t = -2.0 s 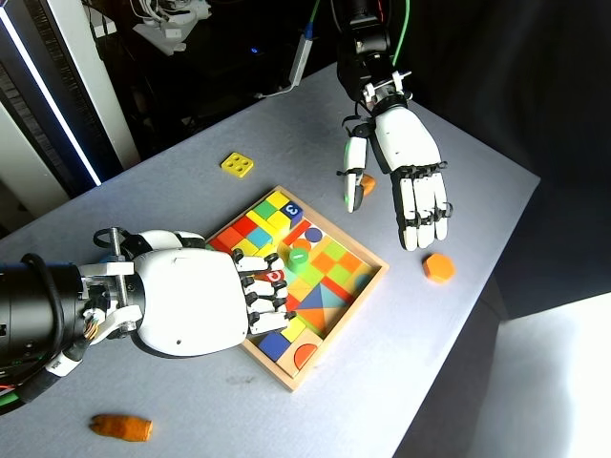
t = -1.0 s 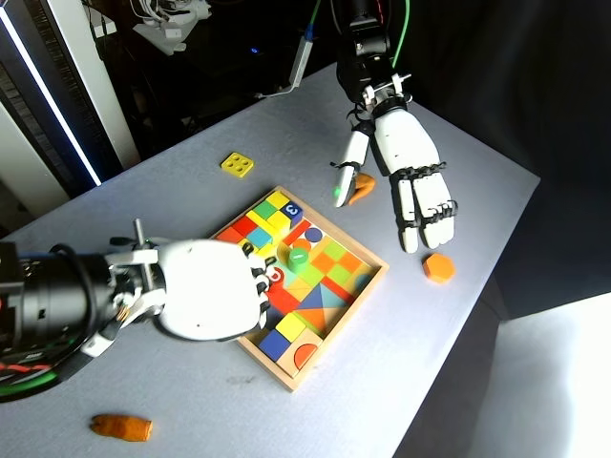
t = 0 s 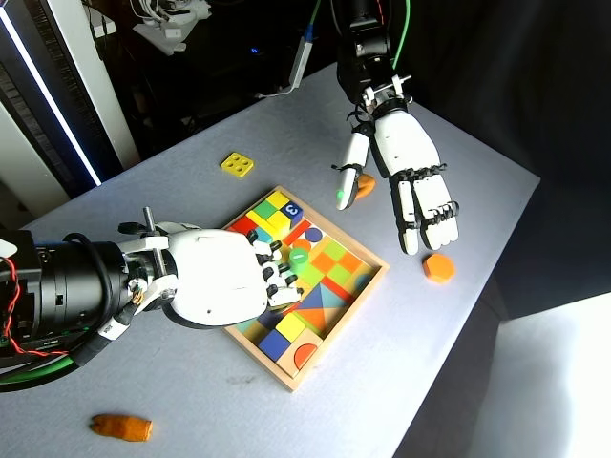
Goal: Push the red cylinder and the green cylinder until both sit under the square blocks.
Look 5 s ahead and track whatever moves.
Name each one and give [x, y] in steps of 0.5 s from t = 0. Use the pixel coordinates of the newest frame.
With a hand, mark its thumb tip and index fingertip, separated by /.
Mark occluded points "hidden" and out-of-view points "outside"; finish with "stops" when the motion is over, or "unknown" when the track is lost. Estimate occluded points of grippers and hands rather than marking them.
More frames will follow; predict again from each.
left robot hand: [224, 244]/[279, 257] [224, 246]/[278, 258] [225, 245]/[278, 257] [229, 241]/[280, 253] [232, 239]/[282, 252] [233, 245]/[282, 257] [232, 255]/[280, 265] [230, 260]/[278, 269] [230, 260]/[278, 270] [227, 262]/[274, 273] [223, 267]/[270, 280]

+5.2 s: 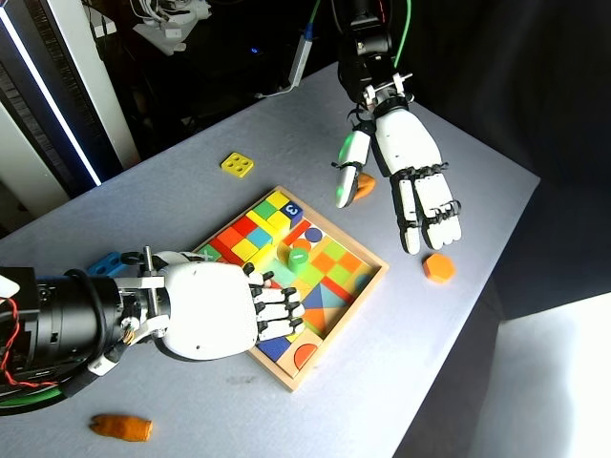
left robot hand: [221, 269]/[267, 283] [213, 270]/[260, 286] [209, 272]/[256, 289] [205, 273]/[250, 292] [201, 273]/[244, 294] [198, 274]/[239, 297] [198, 274]/[239, 297] [204, 262]/[247, 282] [210, 248]/[255, 266] [221, 231]/[269, 245] [237, 220]/[284, 231]
right robot hand: [340, 206]/[413, 253] [341, 208]/[413, 253] [339, 206]/[409, 253] [339, 206]/[409, 253] [340, 205]/[411, 252] [340, 205]/[411, 252] [339, 206]/[411, 252] [340, 206]/[412, 252] [341, 207]/[413, 252] [346, 208]/[419, 251] [352, 209]/[425, 252]

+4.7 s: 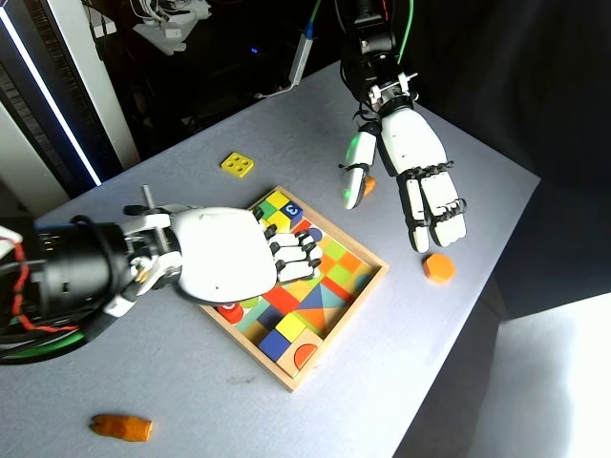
left robot hand: [225, 224]/[274, 237] [243, 219]/[288, 229] [255, 214]/[300, 225] [262, 221]/[307, 230] [266, 229]/[312, 238] [264, 231]/[309, 238] [264, 232]/[308, 240] [264, 235]/[308, 243] [264, 237]/[309, 246] stops
right robot hand: [348, 208]/[422, 251] [353, 210]/[426, 253] [353, 219]/[425, 261] [365, 225]/[425, 265] [360, 230]/[422, 269] [365, 227]/[432, 265] [362, 221]/[433, 260] [366, 223]/[432, 260] [364, 223]/[432, 260] stops

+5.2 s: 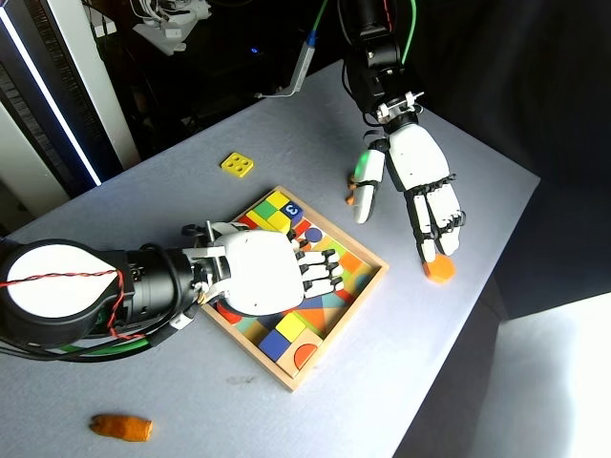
left robot hand: [260, 239]/[305, 249] [254, 246]/[294, 257] [246, 248]/[285, 260] [235, 254]/[275, 267] [227, 258]/[267, 272] [221, 260]/[261, 276] [214, 262]/[255, 279] [208, 266]/[249, 281] [207, 266]/[248, 281] [206, 265]/[248, 282] [212, 258]/[260, 276]

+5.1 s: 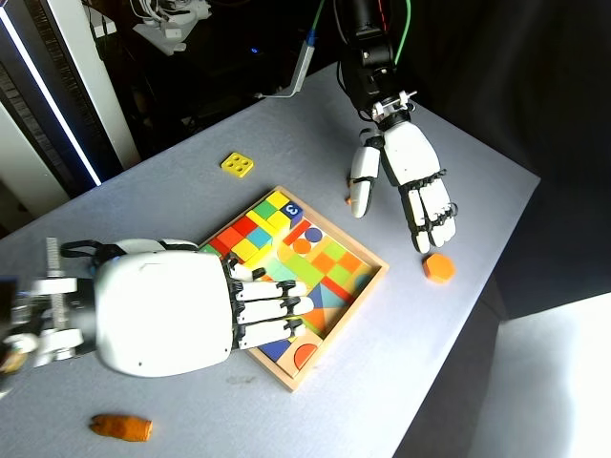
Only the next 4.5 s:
left robot hand: [214, 257]/[263, 275] [155, 270]/[222, 311] [96, 284]/[181, 346] outside outside outside outside outside outside outside
right robot hand: [358, 217]/[424, 252] [353, 157]/[437, 178] [348, 98]/[450, 104] [332, 59]/[457, 41] [333, 26]/[467, 11] outside outside outside outside outside

